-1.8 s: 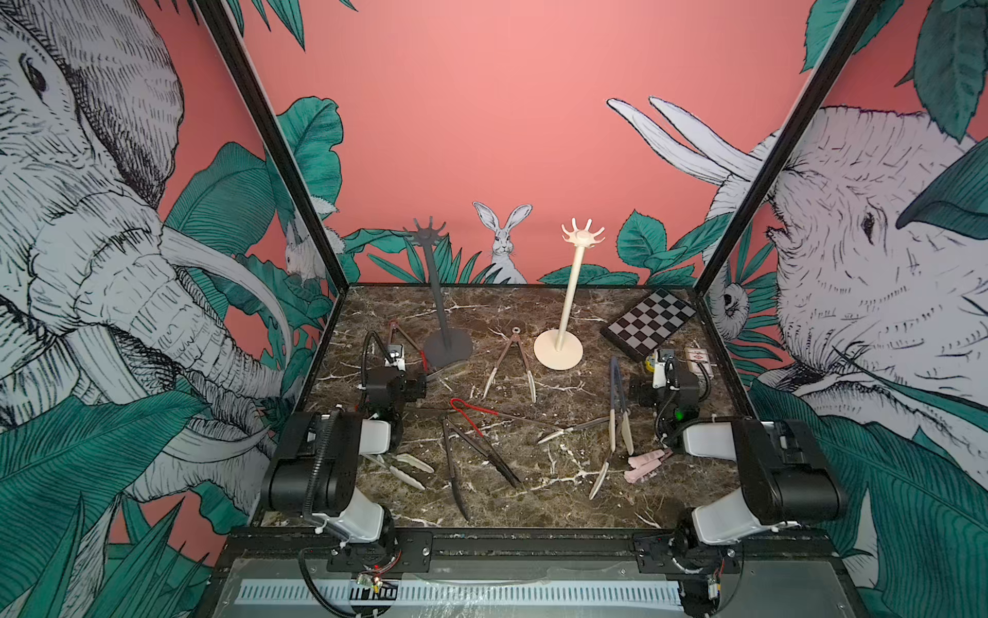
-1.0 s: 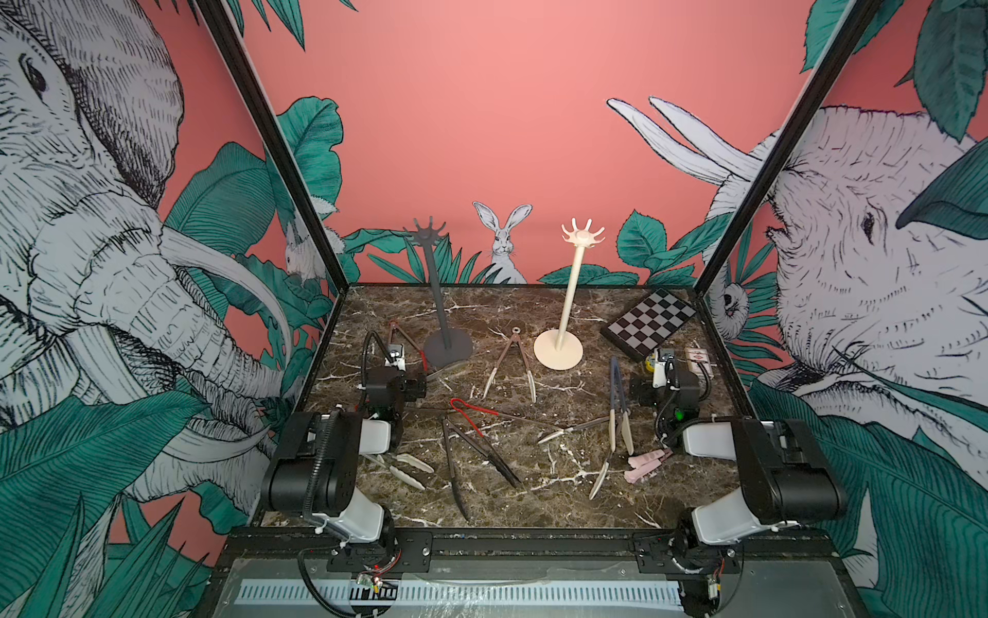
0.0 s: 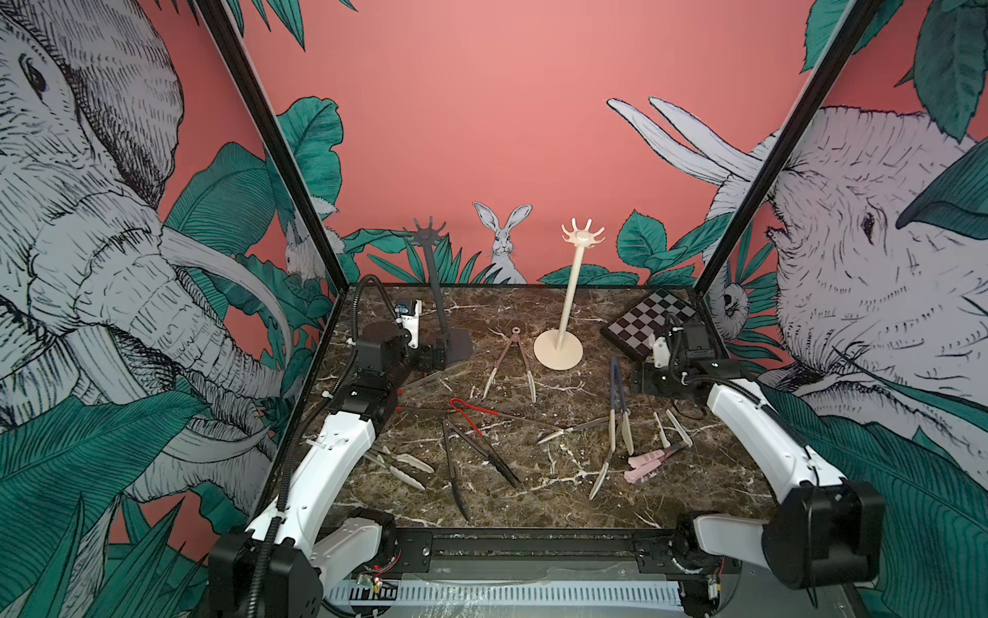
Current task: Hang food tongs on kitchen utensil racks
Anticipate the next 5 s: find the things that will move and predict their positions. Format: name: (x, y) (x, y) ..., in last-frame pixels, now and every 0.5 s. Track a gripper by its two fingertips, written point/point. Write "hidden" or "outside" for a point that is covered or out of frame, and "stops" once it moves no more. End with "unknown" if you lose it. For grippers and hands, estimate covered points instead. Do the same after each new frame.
blue tongs with cream tips: (619, 406) (619, 406) (619, 406) (623, 394) (627, 380) (631, 365) (622, 322) (610, 294) (598, 289) stops
robot's left gripper: (409, 330)/(448, 335) (424, 344)/(460, 349) (426, 344)/(462, 350) (427, 339)/(463, 346) (425, 338)/(462, 345) (425, 333)/(461, 340) stops
robot's right gripper: (626, 379)/(653, 384) (624, 394)/(640, 398) (620, 395)/(632, 398) (619, 394)/(625, 395) (621, 392)/(622, 393) (632, 352)/(633, 352) (626, 306)/(627, 306) (613, 277)/(614, 277) (598, 280)/(599, 280) stops

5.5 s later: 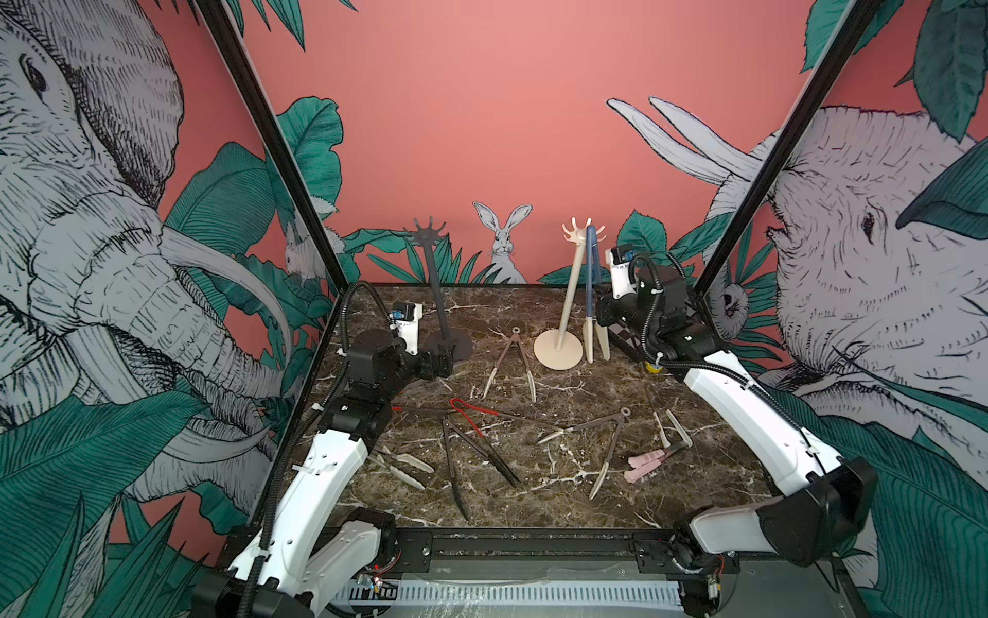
robot's left gripper: (419, 334)/(456, 340) (419, 332)/(456, 337) (421, 324)/(458, 330) (422, 310)/(460, 319) (422, 310)/(460, 319) (421, 312)/(460, 321) (421, 315)/(459, 324) (420, 320)/(458, 329) (439, 328)/(473, 345) (462, 348)/(485, 373) (460, 350)/(485, 374)
robot's right gripper: (594, 287)/(596, 286) (586, 291)/(603, 287) (591, 314)/(629, 308) (604, 336)/(643, 336) (601, 379)/(637, 388) (600, 414)/(626, 424) (601, 427)/(617, 435) (603, 435)/(615, 441) (603, 438)/(614, 443) (606, 441)/(611, 443) (606, 428)/(608, 429)

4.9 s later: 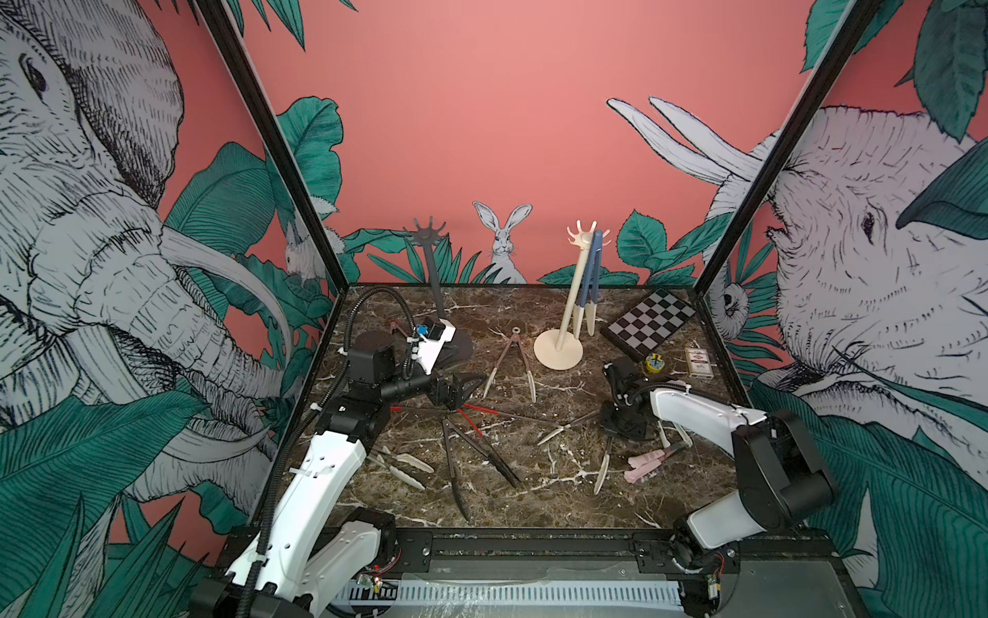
steel tongs with cream tips: (591, 440) (601, 411) (614, 394) (615, 379) (604, 358) (592, 340) (579, 328) (566, 315) (559, 308) stops
robot's right gripper: (606, 432)/(608, 433) (617, 399)/(619, 400) (640, 387)/(642, 388) (646, 365)/(649, 366) (625, 345)/(627, 344) (602, 323)/(604, 322) (584, 309)/(587, 308) (574, 294)/(576, 294) stops

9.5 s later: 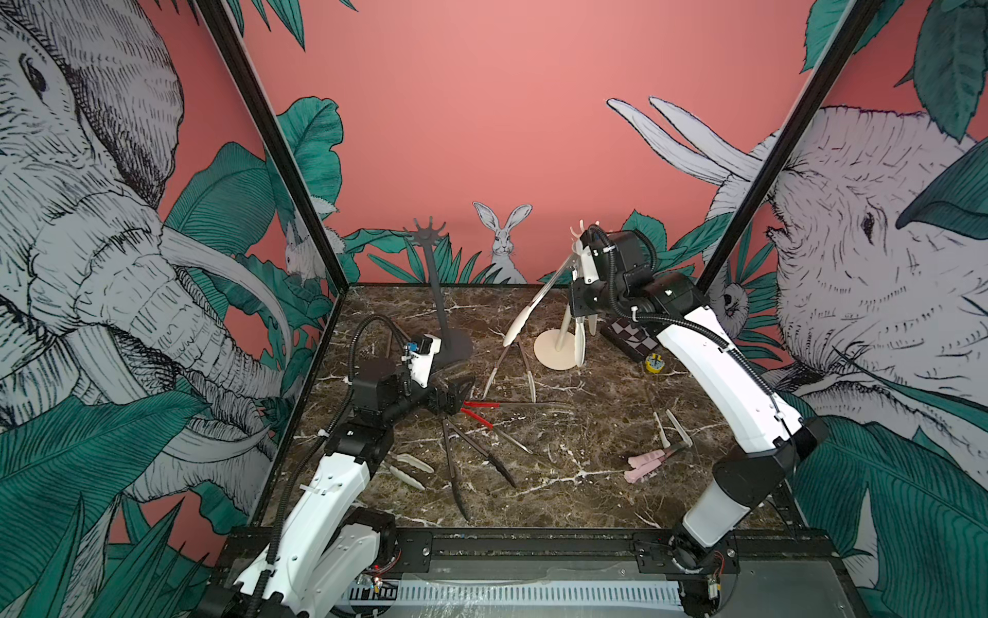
steel tongs with cream tips: (559, 303) (562, 304) (563, 304) (565, 306) (566, 307) (564, 308) (569, 297) (569, 294) stops
robot's left gripper: (443, 363)/(474, 378) (443, 363)/(474, 378) (444, 361)/(474, 376) (445, 363)/(475, 378) (445, 364)/(475, 378) (446, 364)/(475, 379) (446, 365)/(475, 379) (448, 363)/(476, 372) (448, 377)/(480, 380) (429, 402)/(463, 403) (415, 414)/(450, 416)
robot's right gripper: (572, 292)/(574, 292) (576, 296)/(578, 296) (580, 293)/(582, 292) (580, 302)/(582, 301) (584, 296)/(586, 295) (579, 302)/(581, 302) (574, 302)/(585, 302) (585, 323)/(623, 318) (568, 401)/(596, 393) (535, 443)/(554, 428) (514, 448)/(527, 436)

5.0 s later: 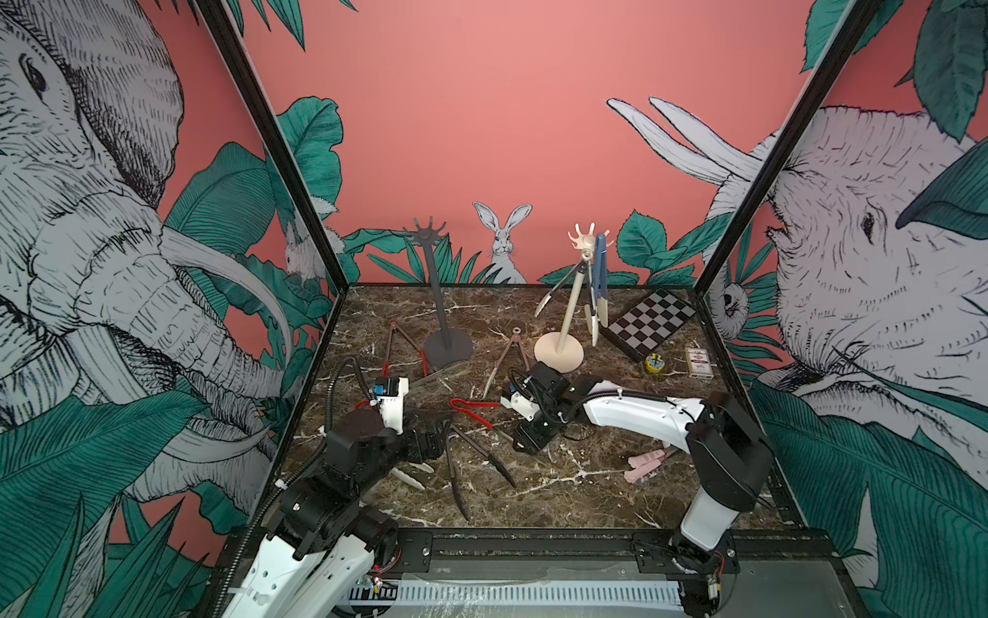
red-handled steel tongs: (499, 416) (499, 416) (499, 416) (499, 414) (501, 409) (503, 394) (544, 345) (586, 295) (633, 266) (650, 269) (635, 281)
robot's left gripper: (415, 414)/(450, 416) (407, 417)/(443, 421) (406, 418)/(442, 422) (405, 418)/(441, 422) (404, 415)/(440, 419) (404, 399)/(441, 404) (422, 384)/(458, 392) (433, 377)/(468, 386) stops
robot's right gripper: (514, 448)/(527, 436) (507, 441)/(513, 435) (506, 441)/(510, 437) (507, 446)/(512, 440) (510, 441)/(510, 441) (511, 422)/(511, 422) (547, 372)/(547, 371) (569, 328)/(569, 328) (626, 288)/(627, 288) (630, 294)/(630, 294) (621, 302)/(621, 302)

